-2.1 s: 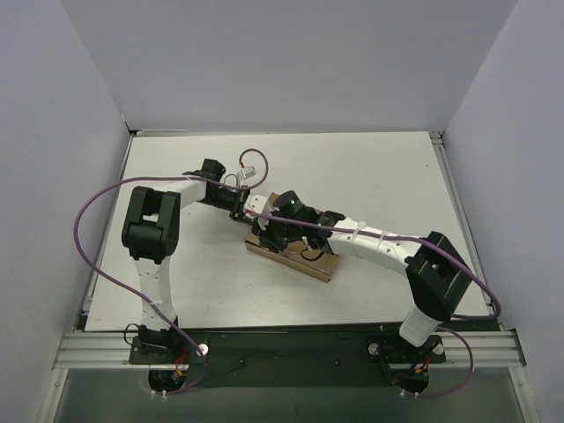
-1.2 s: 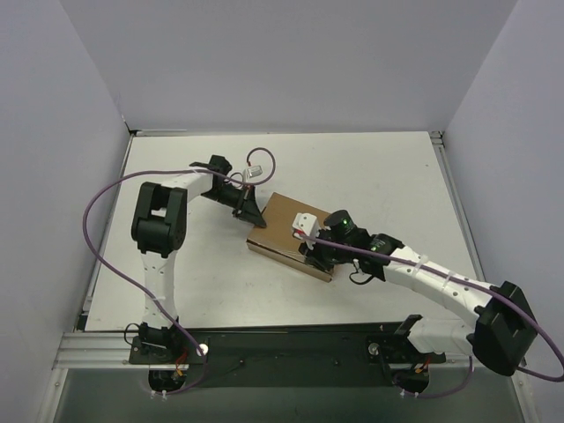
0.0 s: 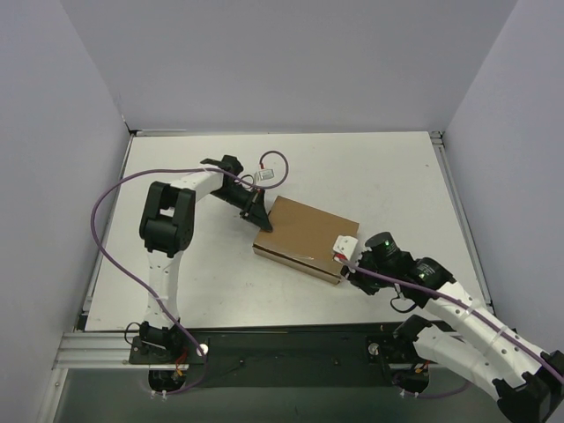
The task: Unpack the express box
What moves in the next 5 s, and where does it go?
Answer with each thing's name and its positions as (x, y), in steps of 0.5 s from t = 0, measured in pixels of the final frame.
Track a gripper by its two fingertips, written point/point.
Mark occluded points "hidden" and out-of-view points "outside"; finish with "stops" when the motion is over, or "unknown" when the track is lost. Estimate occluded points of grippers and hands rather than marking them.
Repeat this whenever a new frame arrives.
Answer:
brown cardboard box: (306, 240) (307, 239) (307, 239) (299, 237) (281, 232) (277, 231) (277, 231) (277, 231) (277, 231) (276, 228) (275, 224)
yellow utility knife: hidden (371, 247) (376, 219) (342, 210) (307, 178) (326, 179) (341, 194) (348, 197) (348, 202) stops
robot's left gripper: (272, 231)/(272, 231) (272, 207)/(273, 208) (249, 207)/(252, 209) (255, 233)/(257, 235) (229, 244)/(230, 247) (247, 192)/(251, 198) (252, 202)/(256, 206) (257, 203)/(260, 206) (258, 205)/(261, 207) (257, 203)/(257, 203) (256, 203)/(256, 203)
robot's right gripper: (351, 282)/(352, 279) (365, 248)/(368, 246) (373, 216)/(376, 215) (346, 216)/(348, 215) (297, 182)/(299, 180) (324, 173)/(327, 172) (338, 192)/(341, 191) (344, 194)/(347, 193) (344, 198)/(347, 197) stops

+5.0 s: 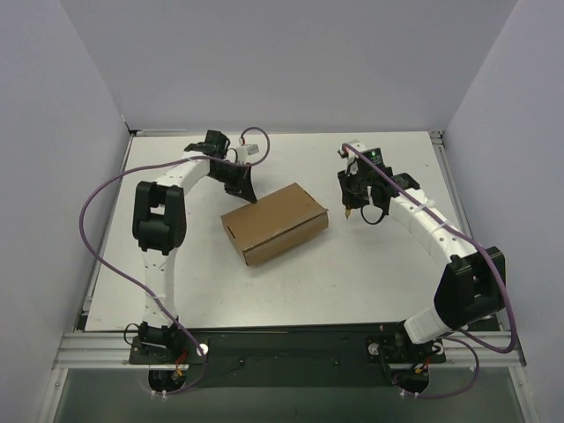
brown cardboard box: (275, 224) (262, 199) (272, 203) stops
yellow utility knife: (348, 206) (344, 211) (319, 200) (318, 173) (291, 192) (265, 205) (264, 205) hidden hidden hidden (269, 219)
robot's left gripper: (256, 202)/(256, 202) (250, 209)/(250, 209) (258, 231)/(258, 231) (232, 185)/(232, 185) (264, 179)/(264, 179) (268, 195)/(268, 195) stops
robot's right gripper: (344, 202)/(347, 201) (339, 207)/(342, 206) (315, 197)/(317, 196) (311, 169)/(313, 168) (279, 197)/(281, 194) (252, 206)/(254, 203) (251, 207)/(253, 204) (247, 212)/(248, 209) (245, 215)/(246, 212) (246, 217)/(247, 213) (258, 220)/(259, 217)

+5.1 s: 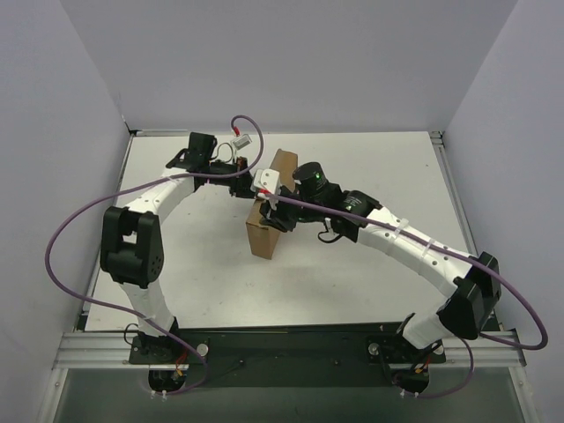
brown cardboard box: (272, 203) (276, 191) (280, 179) (282, 176) (282, 176) (284, 178) (296, 189) (291, 204) stops
yellow utility knife: (269, 219) (282, 203) (295, 188) (292, 177) (331, 126) (308, 184) (276, 203) (276, 204) (327, 169) (354, 157) (346, 158)
robot's left gripper: (267, 198)/(267, 198) (270, 193)/(270, 193) (259, 194)/(260, 196) (232, 193)/(235, 194) (243, 200)/(243, 200) (261, 170)/(267, 173) (279, 183)/(283, 186) (254, 174)/(260, 178) (277, 147)/(286, 157) (305, 166)/(307, 170) (305, 178)/(306, 181)
robot's right gripper: (260, 220)/(261, 217) (291, 194)/(293, 191) (309, 165)/(311, 163) (271, 186)/(273, 184) (332, 113)/(335, 112) (302, 186)/(305, 185) (270, 212)/(271, 209) (266, 211)/(268, 208) (336, 149)/(339, 147) (350, 154)/(353, 153) (343, 153)/(345, 152)

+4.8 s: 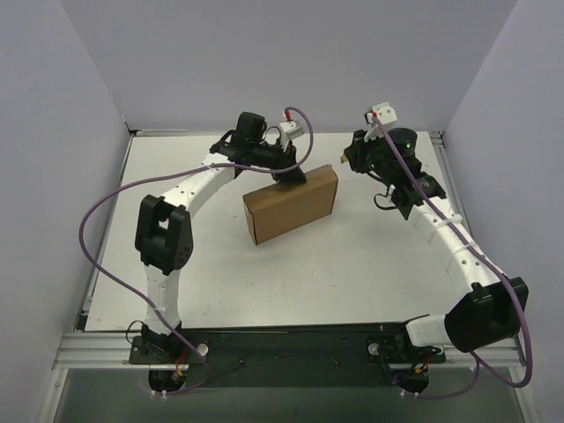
yellow utility knife: (349, 158) (342, 159) (339, 159) (337, 160) (337, 159) (337, 157) (337, 157) (338, 160) (343, 169) (349, 177) (354, 181)
robot's left gripper: (305, 178)/(307, 181) (305, 178)/(307, 182) (305, 179)/(306, 182) (305, 179)/(307, 182) (306, 179)/(307, 182) (306, 179)/(307, 182) (306, 179)/(307, 182) (306, 180)/(307, 182) (308, 182)/(309, 182) (313, 184)/(313, 185) (314, 186)/(315, 187)
robot's right gripper: (346, 150)/(349, 149) (340, 153)/(342, 152) (335, 154)/(338, 153) (333, 154)/(336, 153) (333, 154)/(336, 153) (333, 154)/(336, 152) (333, 150)/(336, 149) (333, 156)/(336, 154) (334, 161)/(337, 160) (343, 174)/(346, 173) (349, 178)/(352, 177)

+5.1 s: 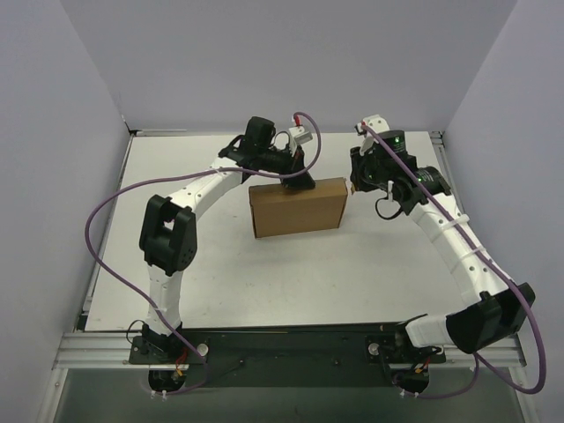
brown cardboard box: (298, 207) (298, 207) (298, 207) (298, 207) (298, 210) (297, 225) (284, 218) (308, 218) (315, 223) (295, 232) (287, 234)
yellow utility knife: (355, 182) hidden hidden (374, 241) (374, 241) (374, 241) (374, 241) (374, 241) (376, 242) stops
robot's left gripper: (315, 185)/(315, 187) (307, 175)/(311, 183) (265, 157)/(271, 166) (259, 165)/(268, 176) (258, 170)/(267, 179) (266, 209)/(271, 219) (266, 213)/(269, 226) (302, 194)/(305, 205) (311, 186)/(315, 196) (267, 191)/(272, 203) (272, 219)/(275, 226)
robot's right gripper: (352, 178)/(355, 177) (380, 212)/(382, 209) (376, 241)/(383, 224) (341, 229)/(358, 201) (334, 220)/(344, 210) (329, 220)/(340, 209) (300, 222)/(312, 209) (365, 208)/(383, 202) (384, 209)/(404, 205) (339, 224)/(355, 213) (324, 214)/(341, 206)

